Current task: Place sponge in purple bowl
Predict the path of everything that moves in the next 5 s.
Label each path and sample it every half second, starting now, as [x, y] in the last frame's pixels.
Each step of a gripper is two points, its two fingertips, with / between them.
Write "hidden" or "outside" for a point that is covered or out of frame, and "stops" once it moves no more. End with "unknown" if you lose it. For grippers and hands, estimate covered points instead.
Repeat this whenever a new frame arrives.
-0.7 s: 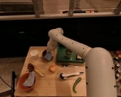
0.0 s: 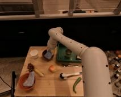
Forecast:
blue sponge: [48, 55] [48, 54] [48, 54] [47, 54] [47, 53] [46, 53] [47, 54] [48, 54] stops
robot gripper: [48, 52]/[52, 54] [48, 52]/[51, 54] [47, 51]/[51, 53] [47, 51]/[51, 53] [47, 51]/[50, 53] [46, 51]/[50, 53] [44, 48]/[51, 53] [43, 46]/[52, 53] [43, 44]/[53, 52] stops

